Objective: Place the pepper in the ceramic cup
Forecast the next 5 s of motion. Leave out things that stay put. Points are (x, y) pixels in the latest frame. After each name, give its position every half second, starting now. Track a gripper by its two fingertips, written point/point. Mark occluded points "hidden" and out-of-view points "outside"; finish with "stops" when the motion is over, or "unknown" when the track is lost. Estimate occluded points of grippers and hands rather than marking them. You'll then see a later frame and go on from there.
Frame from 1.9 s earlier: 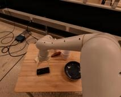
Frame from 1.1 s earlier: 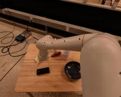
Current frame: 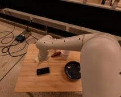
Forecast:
robot's right gripper: (38, 67)/(49, 64) (38, 67)/(49, 64) (38, 67)/(49, 64) (42, 65)/(52, 62) (48, 61)/(57, 59) (49, 58)/(58, 57) (50, 57)/(59, 57) (50, 57)/(59, 57) (52, 58)/(60, 58) (52, 58)/(61, 59) (54, 56)/(62, 57)

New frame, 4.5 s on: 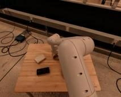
red pepper: (57, 55) (57, 55) (57, 55) (57, 55) (57, 55) (56, 55) (55, 55) (54, 55) (53, 54) (54, 53) (57, 52)
robot's right gripper: (52, 58)/(61, 59) (54, 56)/(62, 57) (54, 55)/(62, 56) (54, 56)/(62, 56) (55, 56)/(60, 57) (57, 57)/(57, 56) (55, 57)/(56, 57) (54, 57)/(55, 57) (53, 55)/(54, 55) (54, 54)/(55, 54) (58, 53)/(59, 53)

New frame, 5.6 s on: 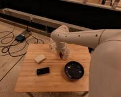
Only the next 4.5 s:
red pepper: (61, 55) (63, 56) (65, 55) (65, 54) (65, 54) (65, 53) stops
robot's right gripper: (61, 56)/(62, 56) (63, 58)/(64, 58) (65, 57)/(65, 57) (65, 57)/(65, 57) (65, 56)/(65, 56) (62, 55)/(68, 57) (59, 54)/(70, 57) (58, 53)/(70, 57) stops

